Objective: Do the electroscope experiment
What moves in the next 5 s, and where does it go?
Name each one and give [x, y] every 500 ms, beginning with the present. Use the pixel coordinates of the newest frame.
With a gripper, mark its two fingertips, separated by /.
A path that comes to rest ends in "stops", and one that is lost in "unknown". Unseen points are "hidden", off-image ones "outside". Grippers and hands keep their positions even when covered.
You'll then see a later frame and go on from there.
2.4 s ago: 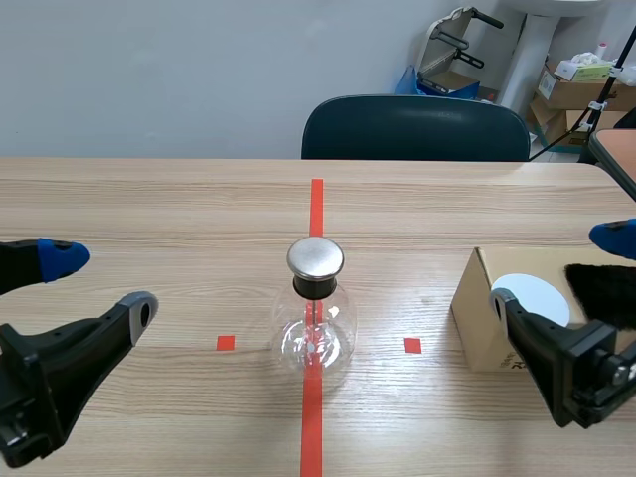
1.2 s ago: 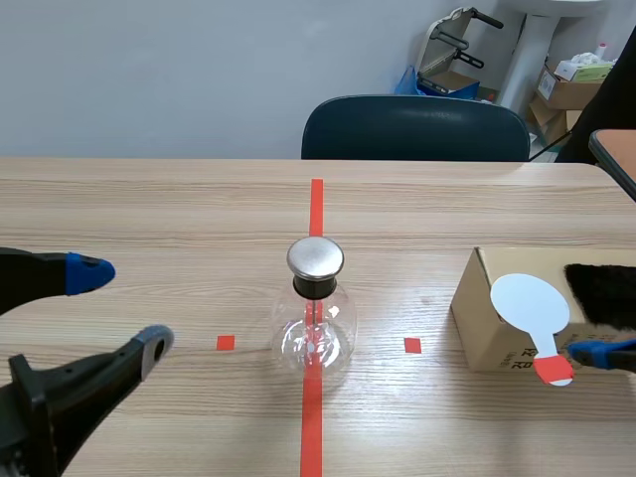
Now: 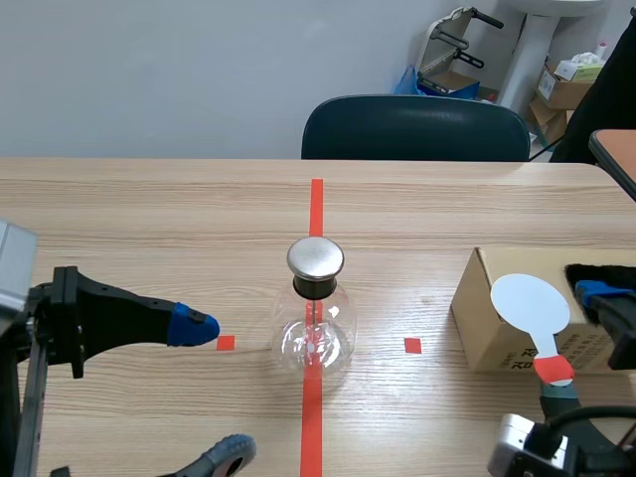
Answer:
robot's right gripper: [549, 376]/[589, 299] [539, 393]/[572, 316] [538, 397]/[571, 322] [542, 379]/[555, 347] [546, 369]/[547, 367] stops

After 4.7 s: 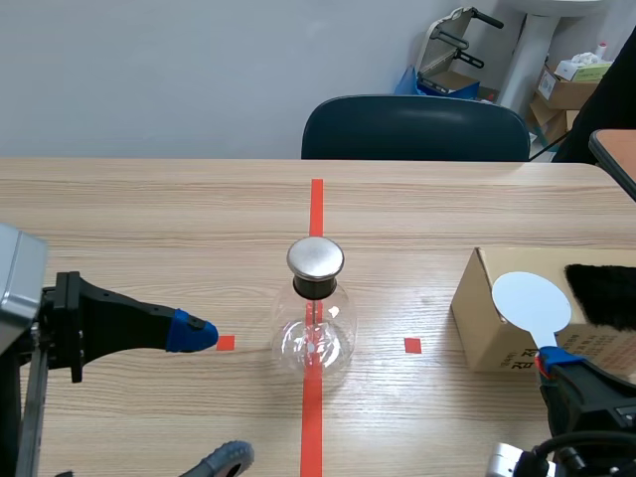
white paddle with red-taped handle: [537, 317] [537, 317] [537, 317] [532, 305] [511, 242] [490, 180] [455, 205] [442, 225] stops
robot's left gripper: [215, 344]/[244, 437] [215, 344]/[244, 437] [215, 344]/[244, 437] [217, 320]/[251, 406] [191, 321]/[208, 349] [193, 343]/[197, 349] [198, 338]/[198, 338] [231, 378]/[231, 378] stops
robot's right gripper: [548, 367]/[549, 366] [548, 367]/[549, 366] [548, 367]/[549, 366] [547, 368]/[548, 366] [565, 294]/[566, 293] [503, 213]/[504, 212] [456, 260]/[457, 259] [443, 268]/[444, 267] stops

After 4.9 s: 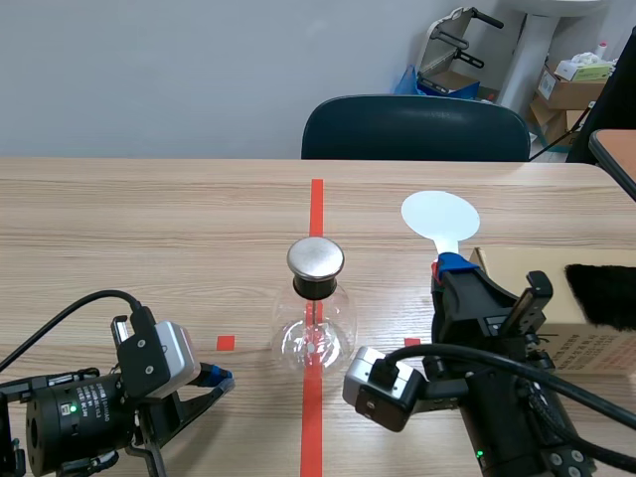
white paddle with red-taped handle: [442, 229] [442, 229] [442, 229] [442, 229] [442, 229] [442, 229] [401, 235] [330, 255] [328, 256] [383, 239] [466, 228]
robot's right gripper: [445, 271]/[445, 269] [445, 271]/[445, 269] [445, 271]/[445, 269] [445, 271]/[445, 269] [445, 271]/[445, 269] [444, 271]/[445, 269] [410, 277]/[410, 276] [345, 304]/[346, 302] [342, 306]/[342, 304] [398, 280]/[398, 279] [481, 268]/[482, 267]

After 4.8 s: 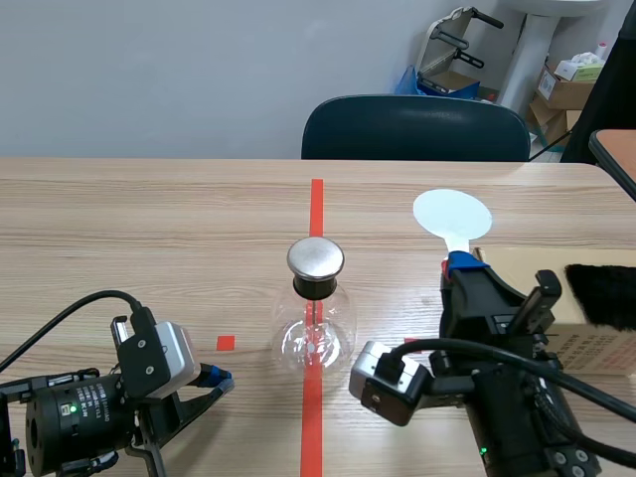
white paddle with red-taped handle: [454, 228] [485, 229] [408, 243] [331, 258] [326, 256] [412, 232] [470, 226] [479, 226] stops
robot's right gripper: [456, 269]/[457, 268] [479, 268]/[479, 267] [395, 280]/[396, 279] [341, 306]/[342, 305] [342, 306]/[342, 304] [422, 272]/[422, 271] [475, 266]/[475, 265] stops

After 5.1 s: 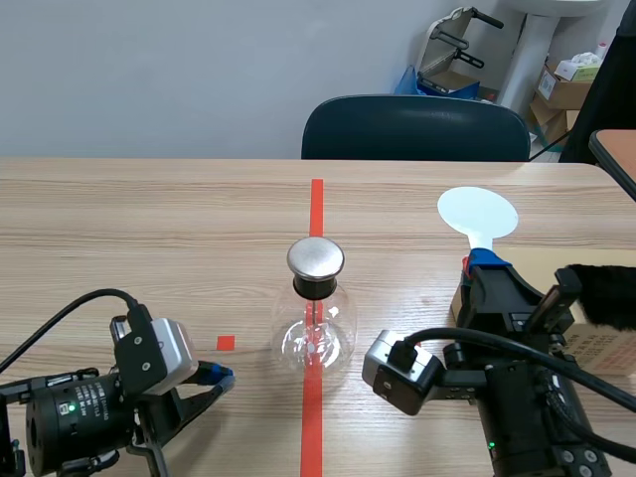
white paddle with red-taped handle: [479, 226] [475, 236] [611, 228] [624, 269] [634, 310] [619, 321] [612, 327] hidden hidden hidden hidden
robot's left gripper: [232, 378]/[232, 378] [218, 411]/[224, 429] [211, 415]/[224, 463] [210, 414]/outside [200, 385]/[219, 475] [198, 372]/[217, 466] [198, 372]/[217, 466] [198, 373]/[217, 466] [198, 378]/[217, 472] [198, 382]/[217, 475] [199, 375]/[218, 469]
robot's right gripper: [476, 266]/[477, 265] [482, 276]/[483, 275] outside outside outside outside [631, 385]/[632, 384] [631, 388]/[632, 386] [631, 388]/[632, 387] outside [624, 393]/[625, 392]

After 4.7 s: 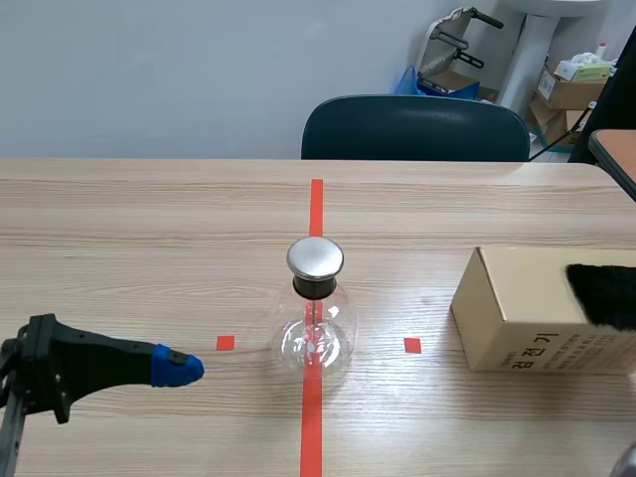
white paddle with red-taped handle: hidden hidden [634, 328] hidden [590, 338] [597, 338] [599, 338] hidden hidden [601, 336] hidden
robot's right gripper: outside outside outside outside outside outside outside outside [628, 395]/[629, 393] [614, 397]/[615, 396] outside

